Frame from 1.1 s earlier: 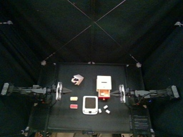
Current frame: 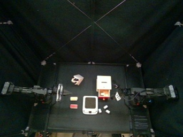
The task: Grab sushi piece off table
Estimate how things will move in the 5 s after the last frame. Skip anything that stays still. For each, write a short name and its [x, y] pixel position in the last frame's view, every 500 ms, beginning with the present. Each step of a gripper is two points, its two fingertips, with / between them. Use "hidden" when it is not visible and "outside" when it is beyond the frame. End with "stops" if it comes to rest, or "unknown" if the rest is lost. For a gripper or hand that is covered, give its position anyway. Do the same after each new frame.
robot's right gripper: [109, 98]/[109, 98] [113, 99]/[113, 99] [113, 104]/[113, 104] [112, 105]/[112, 105] [110, 107]/[112, 105] [106, 109]/[111, 105] [104, 108]/[109, 105] [103, 108]/[107, 105] stops

